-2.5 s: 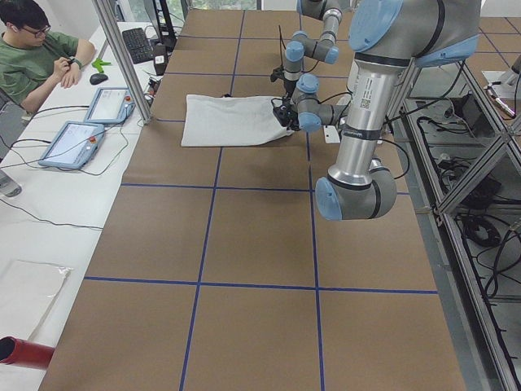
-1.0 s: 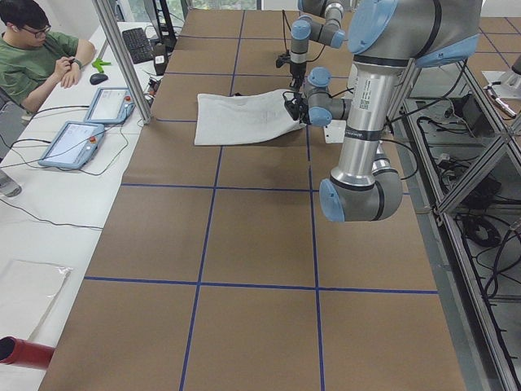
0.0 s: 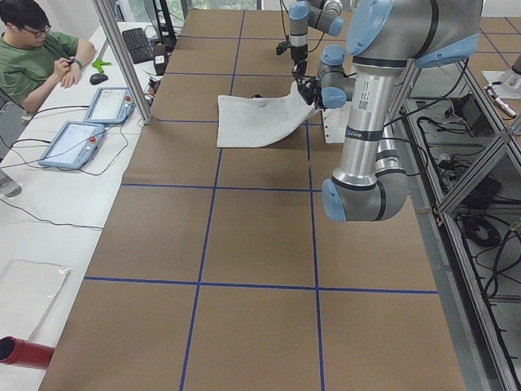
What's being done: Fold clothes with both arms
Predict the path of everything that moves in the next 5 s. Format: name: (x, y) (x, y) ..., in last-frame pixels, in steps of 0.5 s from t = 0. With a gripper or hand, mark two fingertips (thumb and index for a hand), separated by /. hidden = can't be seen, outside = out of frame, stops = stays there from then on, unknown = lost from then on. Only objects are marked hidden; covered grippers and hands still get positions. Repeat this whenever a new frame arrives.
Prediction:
white shirt with black trim: (263, 118) (257, 119) (252, 120) (250, 120) (248, 120) stops
robot's left gripper: (313, 108)/(312, 107) (288, 107)/(287, 106) (270, 107)/(269, 106) (257, 110)/(257, 109) (250, 116)/(250, 115) (244, 118)/(244, 118) (233, 125)/(232, 124) (231, 126)/(231, 125) (231, 126)/(229, 122) (229, 133)/(220, 117) (236, 132)/(230, 114)
robot's right gripper: (298, 86)/(298, 85) (280, 82)/(280, 82) (266, 81)/(267, 81) (254, 83)/(255, 82) (248, 87)/(248, 86) (242, 93)/(242, 93) (240, 95)/(240, 95) (237, 94)/(238, 94) (235, 95)/(239, 92) (229, 92)/(240, 86) (230, 92)/(239, 86)

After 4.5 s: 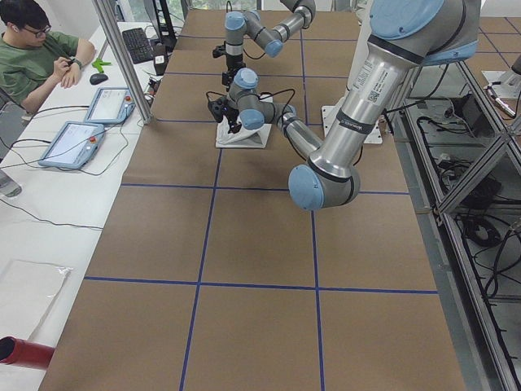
robot's left gripper: (229, 133)/(220, 117) (236, 132)/(230, 114) (243, 140)/(242, 121) (247, 145)/(248, 125) (256, 139)/(254, 120) (258, 136)/(255, 117) (258, 138)/(255, 119) (259, 139)/(256, 120) (260, 139)/(257, 120) (264, 139)/(261, 120) (271, 140)/(267, 122)
robot's right gripper: (229, 92)/(240, 86) (230, 92)/(239, 86) (227, 84)/(237, 78) (227, 74)/(235, 68) stops

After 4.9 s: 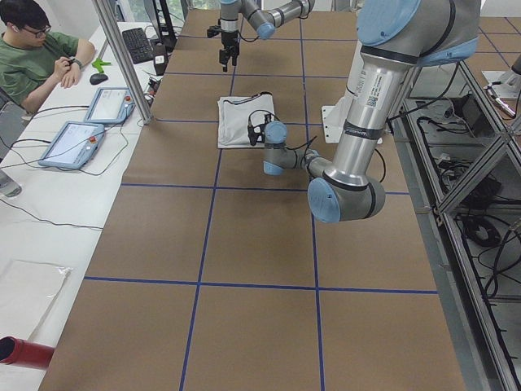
robot's left gripper: (269, 140)/(266, 121) (273, 142)/(270, 124) (277, 144)/(274, 125) (270, 146)/(267, 126) (248, 157)/(247, 136) (210, 184)/(214, 161) (172, 231)/(183, 207) (164, 270)/(183, 247) (176, 295)/(196, 269) (195, 309)/(209, 280) (220, 287)/(226, 257)
robot's right gripper: (226, 72)/(235, 67) (226, 72)/(235, 67) (226, 72)/(235, 67) (225, 71)/(234, 65) (223, 62)/(230, 57) (224, 49)/(227, 42) (232, 34)/(233, 26) (246, 24)/(244, 16) (251, 21)/(249, 14) (253, 21)/(251, 14) (257, 14)/(257, 8)

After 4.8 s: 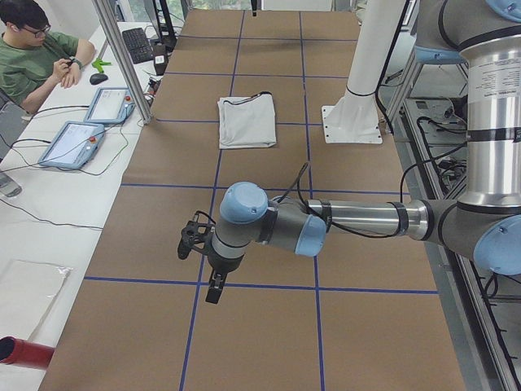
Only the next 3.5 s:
human hand on the left: (67, 61)/(68, 64) (66, 61)/(68, 64) (66, 61)/(68, 64) (66, 61)/(68, 64) (66, 61)/(68, 64) (66, 61)/(68, 64) (64, 58)/(66, 61) (56, 47)/(58, 51)
robot's left gripper: (210, 299)/(218, 268) (227, 280)/(232, 251) (233, 284)/(238, 256) stops
robot's right gripper: (255, 17)/(254, 11) (260, 11)/(260, 6) stops

